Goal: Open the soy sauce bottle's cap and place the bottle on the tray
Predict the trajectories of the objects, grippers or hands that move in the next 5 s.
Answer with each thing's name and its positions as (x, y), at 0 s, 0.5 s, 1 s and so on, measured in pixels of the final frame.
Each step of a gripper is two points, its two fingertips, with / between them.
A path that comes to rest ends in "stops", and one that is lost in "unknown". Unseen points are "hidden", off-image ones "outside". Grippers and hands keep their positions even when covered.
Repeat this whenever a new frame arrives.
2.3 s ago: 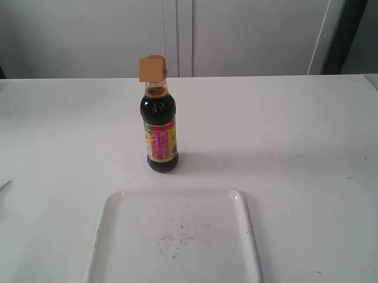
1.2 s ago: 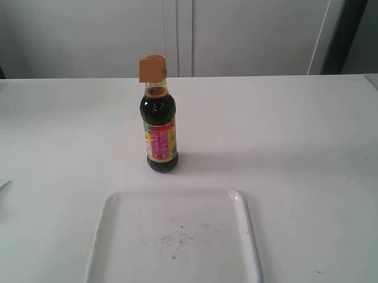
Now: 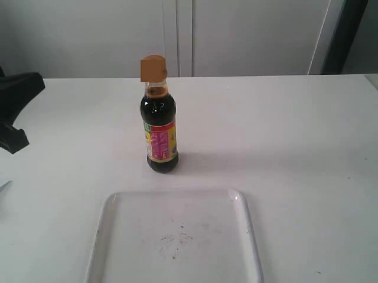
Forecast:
robot's left gripper: (41, 77)/(43, 78) (88, 84)/(123, 113) (127, 89)/(168, 111) (139, 91)/(181, 109) (141, 94)/(184, 107) (147, 92)/(190, 105) (151, 92)/(186, 104) (154, 94)/(184, 105) (167, 96)/(196, 114) stops
robot's right gripper: outside outside outside outside outside outside outside outside outside outside (295, 7)/(295, 6)

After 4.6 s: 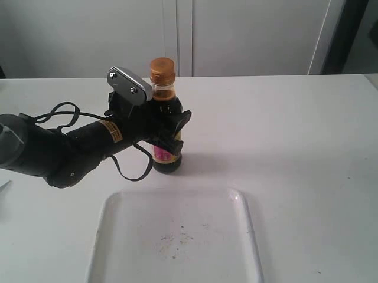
robot's right gripper: outside (281, 13)/(281, 13) (225, 46)/(225, 46) (199, 59)/(199, 59) (176, 62)/(176, 62) (164, 61)/(164, 61) (157, 58)/(157, 58) (143, 40)/(143, 40) (211, 42)/(211, 42) (260, 68)/(260, 68) (298, 107)/(298, 107)

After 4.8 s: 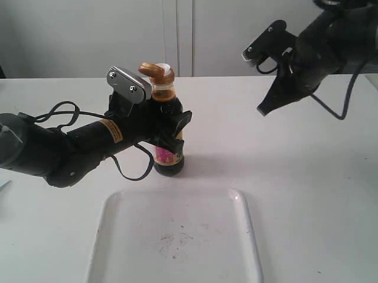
soy sauce bottle with orange flip cap: (165, 120) (168, 124) (170, 126) (165, 133) (160, 147) (165, 180) (173, 179) (172, 179) (170, 179) stops
robot's left gripper: (167, 100)/(194, 114) (168, 99)/(195, 115) (173, 102)/(200, 118) (176, 83)/(198, 106) (174, 118)/(192, 147) (181, 151)/(196, 189) (188, 148)/(205, 185) (189, 150)/(208, 185) (189, 139)/(212, 187) (182, 115)/(208, 166) (173, 100)/(203, 147)
robot's right gripper: (286, 94)/(286, 94) (321, 116)/(321, 116) (324, 136)/(324, 136) (324, 132)/(324, 132) (324, 131)/(324, 131) stops

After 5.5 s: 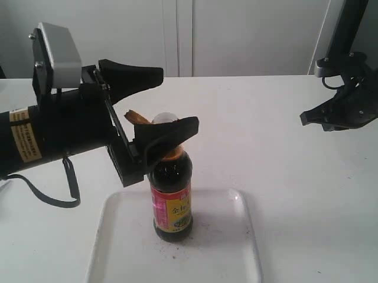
robot's left gripper: (165, 77)/(198, 121) (145, 44)/(171, 60) (133, 38)/(135, 38) (58, 61)/(61, 61) outside outside outside outside outside outside outside
robot's right gripper: (324, 128)/(324, 128) (324, 128)/(324, 128) (324, 129)/(324, 129) (329, 143)/(329, 143) (346, 110)/(346, 110) (366, 109)/(366, 109) outside outside outside stops

